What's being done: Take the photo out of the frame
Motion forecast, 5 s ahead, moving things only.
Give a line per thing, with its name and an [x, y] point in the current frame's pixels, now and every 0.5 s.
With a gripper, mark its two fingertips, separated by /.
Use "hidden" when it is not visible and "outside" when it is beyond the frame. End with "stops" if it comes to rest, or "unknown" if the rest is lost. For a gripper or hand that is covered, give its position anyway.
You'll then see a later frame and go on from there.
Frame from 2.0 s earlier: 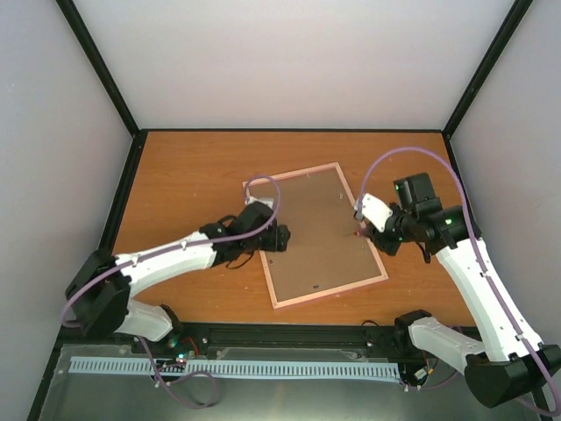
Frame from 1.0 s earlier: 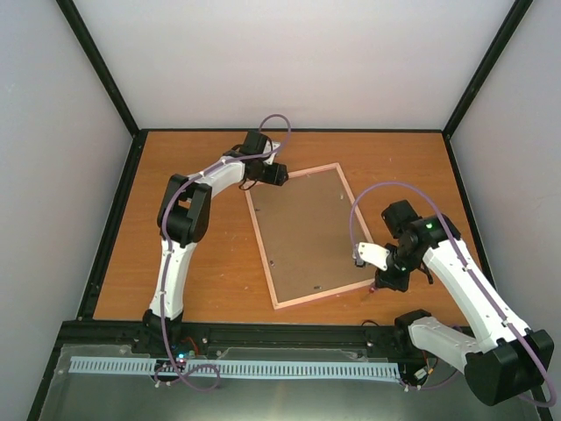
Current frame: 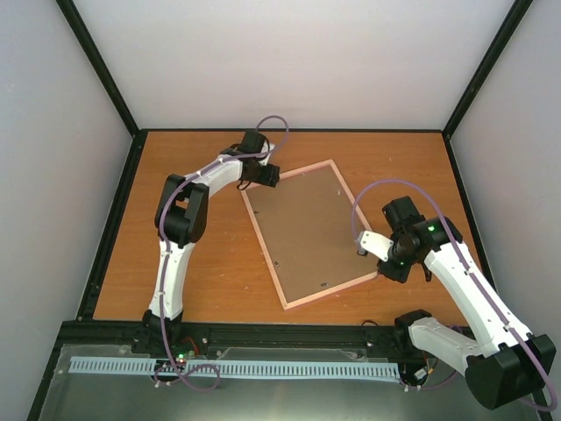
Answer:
pink picture frame: [311, 231] [319, 235] [337, 244] stops
purple and red screwdriver: [381, 272] [356, 271] [331, 250] [310, 216] [300, 203] [299, 208] [298, 213] [297, 214] [296, 212] [295, 211] [296, 206]
robot's left gripper: [258, 175]/[277, 180] [264, 179]/[280, 183] [284, 182]/[301, 185] [260, 222]/[274, 221] [273, 249]/[288, 247] [273, 254]/[286, 252] [277, 252]/[287, 250] [280, 251]/[287, 250] [282, 249]/[282, 249] [276, 253]/[285, 251] [284, 251]/[289, 249]
robot's right gripper: [384, 269]/[385, 264] [360, 276]/[361, 271] [339, 248]/[340, 243] [314, 206]/[316, 202] [303, 201]/[306, 198] [301, 208]/[303, 205] [302, 210]/[304, 207] [301, 212]/[303, 209] [300, 211]/[303, 208] stops

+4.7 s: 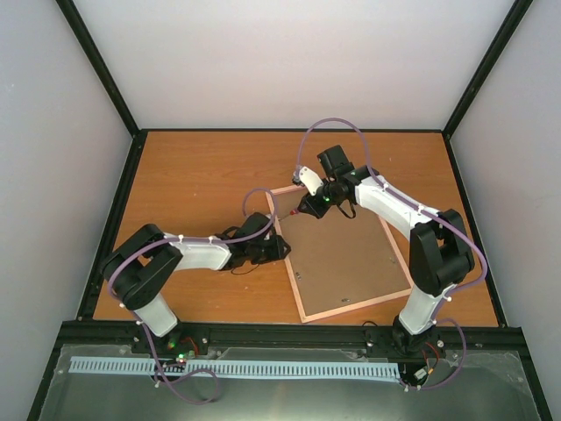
pink picture frame: [337, 244] [337, 241] [336, 242] [333, 244] [331, 246] [327, 246] [321, 244] [314, 240] [307, 235] [297, 217] [294, 211]
purple and red screwdriver: [295, 211] [296, 203] [307, 217] [326, 248] [344, 278] [354, 291] [357, 290] [359, 284] [362, 270] hidden hidden
robot's left gripper: [280, 252]/[290, 250] [284, 250]/[289, 249] [283, 250]/[288, 248] [257, 218]/[278, 214] [281, 172]/[302, 174] [287, 184]/[303, 188] [277, 187]/[292, 190] [260, 219]/[275, 220] [247, 192]/[268, 191] [247, 181]/[267, 181] [229, 171]/[252, 171]
robot's right gripper: [300, 209]/[302, 206] [300, 206]/[302, 203] [306, 192]/[310, 190] [340, 220]/[342, 216] [359, 273]/[359, 268] [352, 305]/[351, 300] [358, 290]/[358, 285] [361, 278]/[361, 273] [362, 274]/[362, 269] [356, 239]/[357, 234] [356, 238]/[357, 233]

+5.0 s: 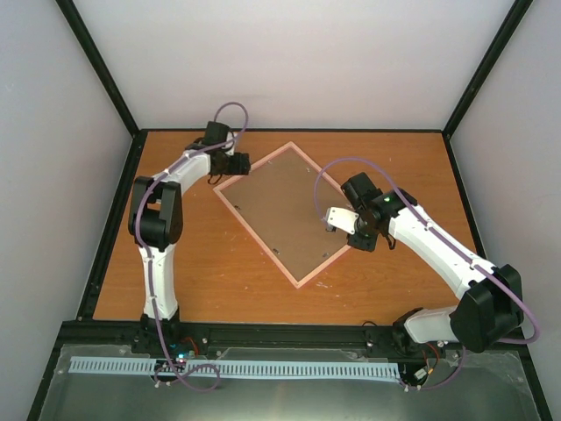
pink picture frame: [294, 211] [296, 216] [302, 231] [306, 240] stops
purple and red screwdriver: hidden hidden hidden hidden hidden hidden [254, 211] [255, 208] [265, 201] [276, 208] [289, 241]
robot's left gripper: [226, 168]/[249, 168] [231, 179]/[250, 179] [226, 239]/[246, 238] [224, 255]/[245, 252] [224, 256]/[238, 253] [227, 255]/[237, 253] [229, 257]/[237, 255] [233, 254]/[238, 253] [233, 253]/[238, 252] [232, 254]/[239, 253] [254, 242]/[265, 245]
robot's right gripper: [356, 238]/[357, 233] [355, 237]/[357, 232] [368, 237]/[369, 232] [370, 202]/[373, 197] [300, 202]/[303, 198] [262, 209]/[264, 206] [257, 208]/[259, 205] [259, 203]/[262, 201] [265, 193]/[268, 190] [287, 199]/[290, 196] [306, 239]/[308, 235]

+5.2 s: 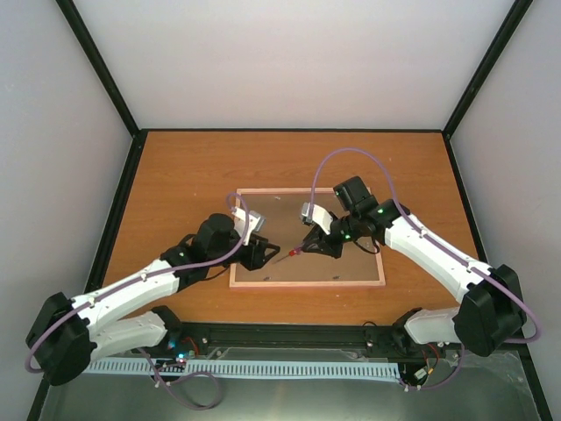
purple and red screwdriver: [294, 253] [292, 257] [289, 250] [285, 237] [281, 225] [283, 215] [285, 214] [336, 217] [416, 224] [424, 230] [423, 231]
robot's left gripper: [269, 242]/[279, 249] [284, 259]/[289, 271] [284, 264]/[286, 270] [284, 264]/[285, 265] [278, 238]/[279, 239] [283, 228]/[284, 228] [285, 228]/[286, 229] [269, 231]/[284, 238] [253, 242]/[269, 249] stops
robot's right gripper: [303, 248]/[304, 244] [301, 254]/[301, 249] [302, 256]/[302, 252] [301, 253]/[301, 248] [295, 230]/[301, 209] [282, 209]/[289, 194] [272, 208]/[274, 204] [322, 184]/[326, 182] [409, 215]/[414, 214] [415, 226]/[420, 225] [415, 228]/[424, 226]

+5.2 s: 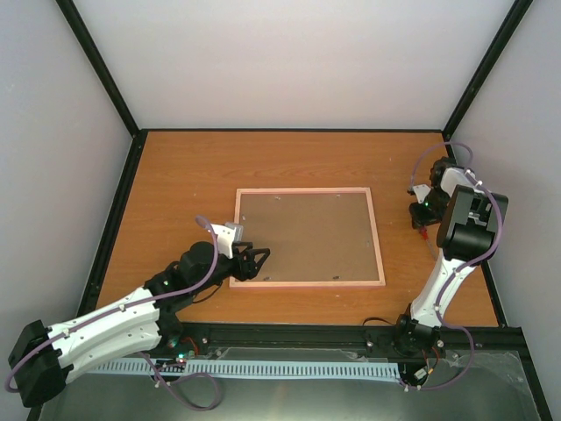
pink picture frame: [307, 237] [307, 237] [307, 237] [307, 237] [307, 236] [305, 233] [302, 230] [299, 230] [298, 231] [299, 230] [307, 216]
robot's left gripper: [253, 245]/[269, 251] [251, 247]/[268, 253] [250, 251]/[268, 259] [247, 249]/[274, 261] [229, 234]/[260, 241] [259, 240]/[276, 255] [283, 257]/[291, 284] [291, 256]/[292, 275] [302, 257]/[303, 268] [305, 258]/[304, 265] [316, 225]/[318, 232]
robot's right gripper: [414, 228]/[425, 225] [397, 215]/[411, 209] [341, 282]/[342, 267] [348, 291]/[348, 275] [353, 289]/[353, 279] [352, 283]/[352, 281] [344, 273]/[344, 270] [341, 275]/[341, 272] [340, 276]/[340, 273] [340, 276]/[340, 266] [353, 227]/[368, 203]

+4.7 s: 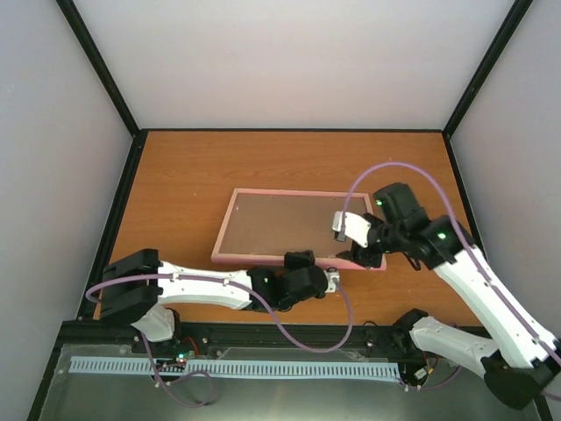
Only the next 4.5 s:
pink picture frame: [300, 228] [314, 206] [286, 198] [274, 191] [262, 184] [254, 177] [264, 198] [274, 219] [284, 229] [293, 237]
robot's left gripper: [310, 251]/[310, 257] [317, 207]/[320, 214] [303, 180]/[308, 186] [261, 152]/[267, 154] [250, 141]/[257, 141] [260, 137]/[266, 136] [254, 154]/[259, 151] [239, 189]/[242, 187] [241, 215]/[243, 212] [251, 216]/[253, 213]
robot's right gripper: [338, 255]/[343, 232] [374, 201]/[399, 180] [383, 191]/[411, 174] [369, 199]/[395, 182] [355, 210]/[377, 192] [353, 211]/[374, 194] [351, 218]/[372, 201] [345, 224]/[364, 208] [341, 228]/[360, 212] [341, 229]/[359, 213]

